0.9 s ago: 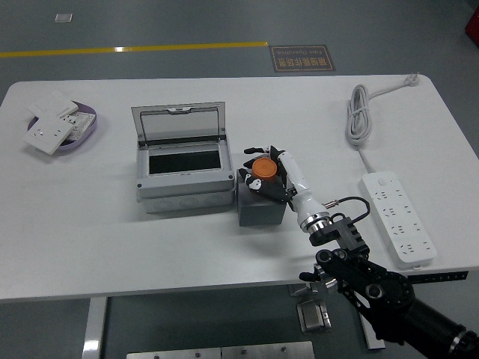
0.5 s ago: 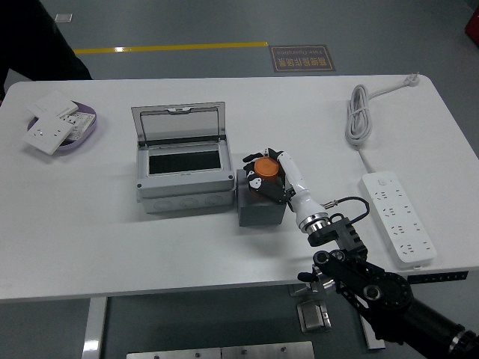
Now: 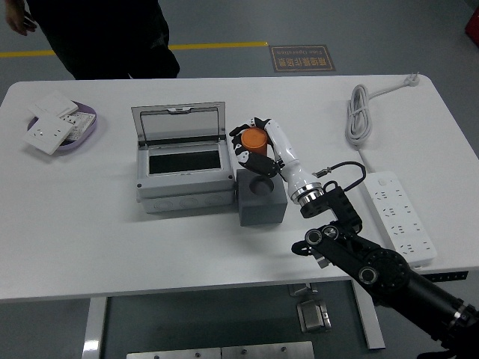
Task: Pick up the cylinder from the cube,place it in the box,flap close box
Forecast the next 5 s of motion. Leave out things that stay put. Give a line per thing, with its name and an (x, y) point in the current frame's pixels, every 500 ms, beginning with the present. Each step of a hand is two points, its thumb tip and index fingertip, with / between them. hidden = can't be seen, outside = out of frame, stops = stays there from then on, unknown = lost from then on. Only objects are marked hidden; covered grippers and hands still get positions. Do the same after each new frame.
orange cylinder: (255, 146) (214, 139) (205, 144) (206, 147) (209, 155) (209, 155) (200, 159) (193, 162) (184, 164) stops
white and black robot hand: (238, 151)/(231, 134) (198, 146)/(190, 134) (188, 151)/(180, 142) (190, 153)/(181, 142) (195, 164)/(180, 138) (194, 164)/(180, 138) (178, 172)/(172, 132) (135, 150)/(135, 102) (168, 111)/(173, 70) (175, 128)/(178, 89) (171, 145)/(172, 107)
human hand on the left: (35, 28)/(25, 34) (83, 39)/(79, 46) outside (121, 37)/(117, 46) (121, 39)/(119, 46) (121, 40)/(120, 47) (121, 40)/(118, 47) (124, 30)/(122, 37) (132, 28)/(131, 34) (127, 34)/(125, 41) (125, 36)/(123, 44)
human hand on the right: outside (171, 111)/(168, 123) (177, 113)/(176, 130) (178, 112)/(179, 133) (177, 112)/(180, 133) (177, 112)/(180, 133) (177, 111)/(179, 129) (237, 124)/(241, 137) (218, 142)/(208, 159) (191, 126)/(189, 143) (173, 113)/(177, 130)

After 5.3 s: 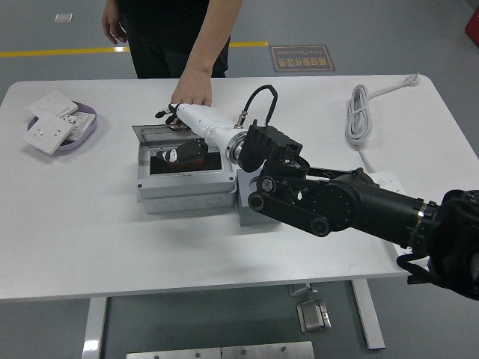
transparent hinged box lid: (179, 134) (179, 137) (180, 139) (181, 143) (184, 156) stops
white and black robot hand: (157, 155)/(156, 116) (161, 162)/(160, 123) (169, 166)/(168, 129) (172, 170)/(171, 133) (177, 169)/(176, 135) (228, 128)/(236, 95) (295, 85)/(310, 57) (371, 59)/(385, 41) (364, 68)/(372, 57) (347, 69)/(354, 60) (342, 63)/(350, 54)
human hand on the right: (171, 109)/(176, 126) (167, 113)/(174, 126) (158, 117)/(173, 126) (133, 118)/(163, 129) (109, 121)/(131, 120) outside outside outside outside outside outside

